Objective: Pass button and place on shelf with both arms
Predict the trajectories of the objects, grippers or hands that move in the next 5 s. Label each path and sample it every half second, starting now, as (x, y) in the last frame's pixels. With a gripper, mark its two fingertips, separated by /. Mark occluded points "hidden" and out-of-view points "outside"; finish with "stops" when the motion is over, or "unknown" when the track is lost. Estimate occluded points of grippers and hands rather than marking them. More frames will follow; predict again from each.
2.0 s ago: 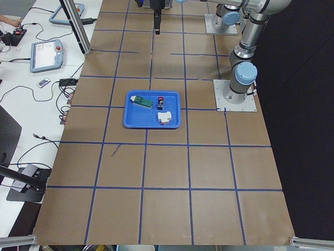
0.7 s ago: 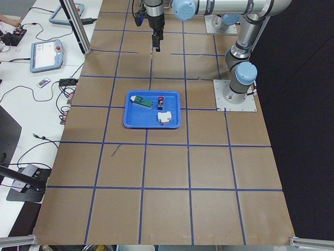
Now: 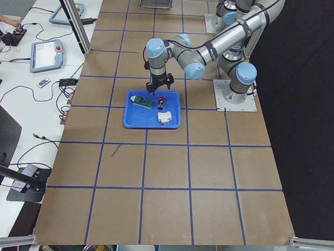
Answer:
red-capped black push button: (160, 102) (160, 102) (160, 102) (160, 102) (160, 102) (160, 102) (160, 100) (158, 83) (165, 44) hidden hidden
robot's left gripper: (155, 97)/(169, 92) (154, 102)/(169, 101) (156, 107)/(169, 105) (157, 106)/(170, 105) (156, 108)/(170, 106) (156, 109)/(168, 107) (157, 106)/(162, 106) (156, 87)/(161, 87) (161, 49)/(166, 48) (169, 24)/(173, 24) (168, 8)/(173, 7)

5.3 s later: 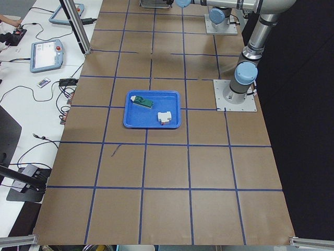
robot's left gripper: (166, 5)/(170, 4) (166, 4)/(171, 3) (167, 4)/(171, 3) (167, 3)/(172, 2) (167, 3)/(172, 2) (167, 3)/(172, 2) (167, 2)/(172, 2) (165, 2)/outside (155, 18)/(168, 13) (150, 41)/(160, 34) (154, 48)/(159, 38)

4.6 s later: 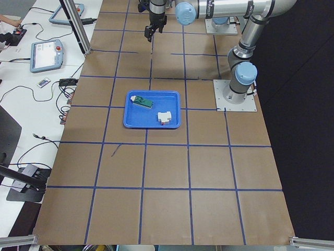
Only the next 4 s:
robot's left gripper: (150, 44)/(159, 36) (156, 48)/(160, 39) (158, 46)/(159, 36) (161, 44)/(161, 33) stops

